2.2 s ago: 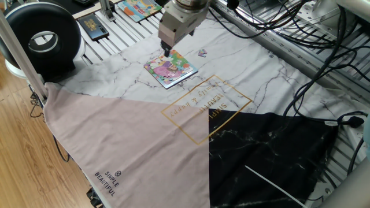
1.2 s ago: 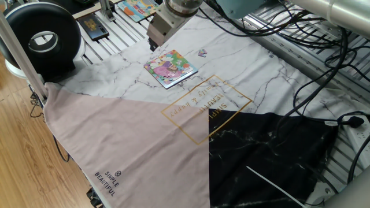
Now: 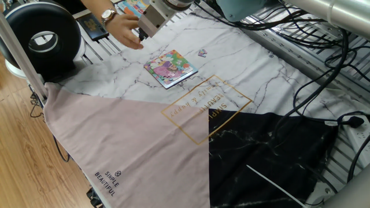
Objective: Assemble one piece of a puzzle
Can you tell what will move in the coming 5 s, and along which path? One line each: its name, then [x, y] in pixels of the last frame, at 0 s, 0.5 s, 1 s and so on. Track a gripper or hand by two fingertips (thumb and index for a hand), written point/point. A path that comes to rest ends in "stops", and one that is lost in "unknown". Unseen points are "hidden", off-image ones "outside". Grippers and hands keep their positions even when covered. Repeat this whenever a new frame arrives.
human hand: [142, 47]/[140, 40] [144, 47]/[144, 41] [132, 41]/[139, 34] outside outside outside outside outside outside outside outside
gripper: [152, 26]/[154, 24] [151, 27]/[153, 26] [152, 28]/[154, 26] [159, 33]/[160, 31] [177, 48]/[178, 47] [187, 57]/[188, 55] [191, 58]/[192, 56] [202, 50]/[202, 48] [206, 42]/[206, 41] [209, 44]/[210, 43] [205, 42]/[206, 41]

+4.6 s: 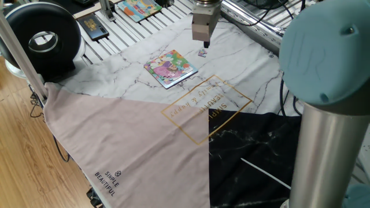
gripper: [208, 45]/[209, 44] [206, 40]/[206, 39] [202, 41]/[205, 33] [203, 43]/[206, 35] [198, 46]/[203, 36] [199, 46]/[203, 39] [202, 44]/[204, 41] [198, 43]/[201, 40] [198, 45]/[202, 39] [200, 48]/[204, 42] [201, 49]/[205, 43]

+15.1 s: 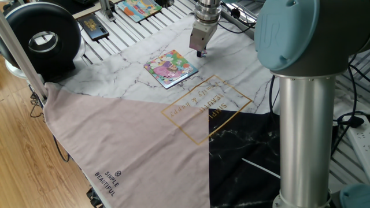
small jigsaw puzzle piece: [202, 53] [202, 53] [202, 53] [202, 53] [203, 52] [203, 52] [202, 51] [198, 50] [192, 49] [186, 49] [181, 54]
gripper: [200, 54]/[205, 48] [200, 54]/[205, 48] [201, 53]/[204, 49] [202, 51]/[203, 50] [203, 51]/[204, 50] [203, 51]/[204, 50] [202, 50]/[203, 49] [200, 45]/[201, 44] [194, 43]/[195, 42] [186, 44]/[187, 43] [180, 52]/[180, 51]

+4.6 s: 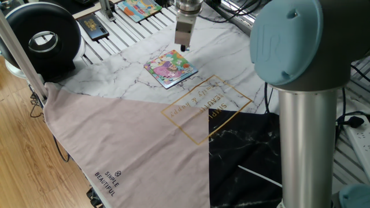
small jigsaw puzzle piece: [185, 49] [180, 56] [175, 63] [170, 70] [168, 74] [172, 76] [175, 75] [178, 72] [180, 70] [181, 70] [177, 73]
gripper: [185, 46]/[185, 45] [179, 54]/[179, 53] [174, 60]/[174, 58] [167, 66]/[167, 64] [164, 72]/[164, 70] [169, 73]/[169, 72] [173, 71]/[172, 70] [176, 69]/[175, 68] [178, 67]/[178, 66] [179, 67]/[178, 66] [175, 69]/[175, 68]

